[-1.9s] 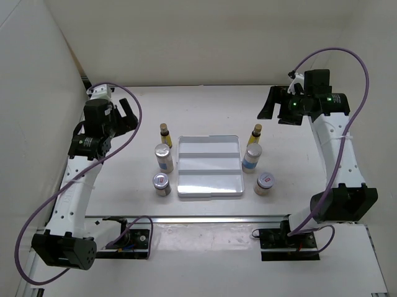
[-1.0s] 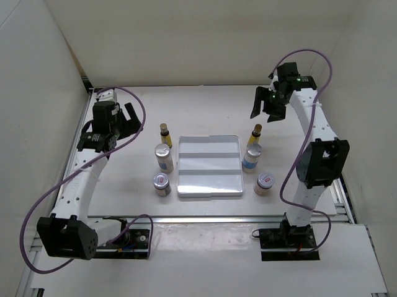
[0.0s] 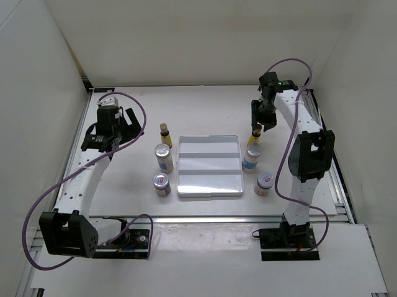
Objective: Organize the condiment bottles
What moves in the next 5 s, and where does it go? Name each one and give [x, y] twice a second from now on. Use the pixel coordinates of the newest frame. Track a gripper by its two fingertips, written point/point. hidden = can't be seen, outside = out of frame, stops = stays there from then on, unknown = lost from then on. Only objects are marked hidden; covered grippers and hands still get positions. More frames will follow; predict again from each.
small yellow bottle: [255, 136] [255, 136] [248, 126] [233, 136] [231, 141] stops
small yellow bottle: [166, 135] [166, 135] [166, 135] [166, 135] [166, 135] [166, 135] [166, 135] [166, 135] [167, 137] [165, 136] [181, 126]
robot's left gripper: [121, 137]/[140, 129] [121, 137]/[140, 129] [122, 138]/[141, 130] [121, 136]/[141, 129] [129, 129]/[150, 125] [150, 126]/[170, 128] [155, 123]/[172, 124] [159, 126]/[173, 127] [161, 130]/[168, 130] [159, 129]/[165, 129] [173, 114]/[180, 116]
robot's right gripper: [254, 130]/[264, 131] [255, 130]/[261, 130] [247, 118]/[254, 118] [233, 129]/[239, 128] [229, 133]/[238, 132] [225, 124]/[245, 122] [228, 119]/[248, 118] [233, 118]/[254, 117] stops

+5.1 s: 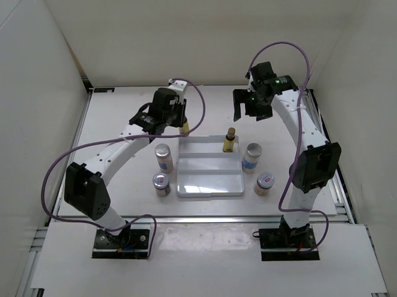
small yellow bottle: [184, 125] [190, 138] [194, 141] stops
robot's left gripper: [178, 116]/[184, 117] [183, 132]/[189, 134] [179, 129]/[197, 135] [153, 105]/[176, 110] [134, 124]/[158, 124] [131, 127]/[154, 126] [131, 128]/[154, 127] stops
robot's right gripper: [235, 119]/[256, 119] [238, 122]/[259, 122] [239, 126]/[260, 126] [252, 121]/[274, 126] [260, 138]/[279, 149] [258, 143]/[277, 153] [257, 145]/[276, 155] [257, 143]/[275, 153] [254, 143]/[273, 152] [246, 144]/[266, 150] [246, 149]/[264, 152]

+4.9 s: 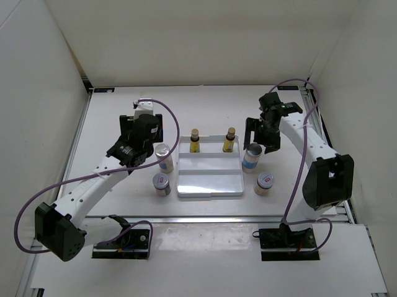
tall shaker with blue label: [252, 158] [253, 153] [245, 150] [236, 155] [231, 156] stops
robot's left gripper: [130, 130]/[153, 129] [130, 130]/[153, 129] [130, 130]/[153, 129] [130, 130]/[153, 130] [130, 131]/[153, 131] [134, 139]/[157, 140] [138, 141]/[161, 143] [141, 145]/[163, 146] [144, 145]/[166, 146] [151, 147]/[172, 150] [156, 147]/[170, 149]
robot's right gripper: [245, 148]/[264, 152] [247, 147]/[262, 148] [242, 138]/[257, 139] [229, 146]/[243, 147] [224, 147]/[245, 148] [224, 129]/[245, 130] [224, 128]/[246, 129] [225, 133]/[246, 135] stops

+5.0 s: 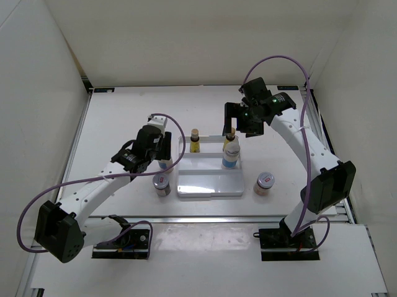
tall shaker with blue label: [164, 158] [162, 147] [170, 145] [188, 152] [187, 155] stops
robot's left gripper: [156, 147]/[170, 149] [150, 138]/[165, 140] [161, 133]/[175, 136] [177, 136]/[189, 141] [177, 144]/[189, 149] [178, 134]/[196, 144] [152, 125]/[175, 130] [145, 137]/[168, 140] [145, 139]/[168, 143] [148, 148]/[170, 152] [146, 156]/[168, 156]
robot's right gripper: [224, 134]/[245, 135] [223, 132]/[244, 133] [223, 132]/[245, 133] [224, 133]/[246, 134] [227, 133]/[249, 135] [236, 139]/[259, 140] [247, 163]/[271, 168] [247, 180]/[270, 185] [246, 181]/[269, 185] [252, 179]/[276, 184] [255, 184]/[275, 188]

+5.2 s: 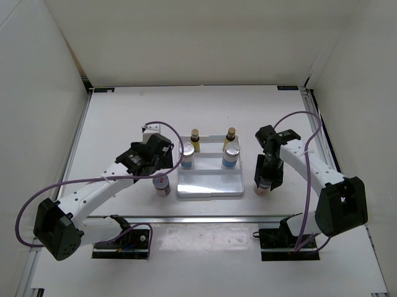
short jar with red-marked lid: [264, 184] [262, 182] [262, 181] [262, 182] [254, 178] [244, 177] [235, 181] stops
robot's left gripper: [144, 161]/[166, 160] [144, 163]/[165, 161] [143, 162]/[165, 161] [143, 162]/[165, 161] [141, 163]/[163, 161] [140, 163]/[162, 161] [140, 163]/[162, 161] [143, 173]/[164, 172] [145, 176]/[165, 175] [146, 179]/[167, 178] [151, 182]/[166, 181]
robot's right gripper: [259, 186]/[270, 189] [263, 180]/[263, 180] [253, 175]/[276, 180] [255, 178]/[269, 181] [257, 172]/[273, 177] [235, 171]/[249, 174] [229, 178]/[245, 180] [231, 165]/[253, 169] [233, 166]/[255, 170] [234, 168]/[257, 171] [236, 169]/[259, 172]

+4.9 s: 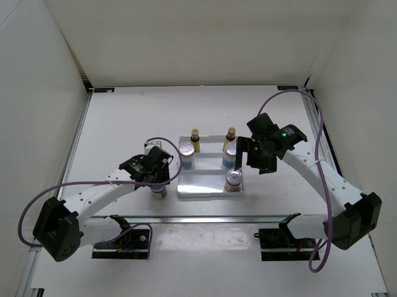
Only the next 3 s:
short jar with red-marked lid: [158, 187] [168, 177] [179, 175] [186, 179] stops
robot's left gripper: [151, 181]/[166, 180] [156, 171]/[172, 171] [173, 164]/[189, 165] [182, 170]/[196, 172] [177, 153]/[197, 158] [118, 134]/[141, 131] [103, 153]/[124, 146]
robot's right gripper: [236, 168]/[258, 172] [238, 168]/[261, 171] [241, 168]/[265, 171] [243, 168]/[266, 172] [246, 164]/[270, 167] [266, 151]/[289, 159] [261, 155]/[283, 163]

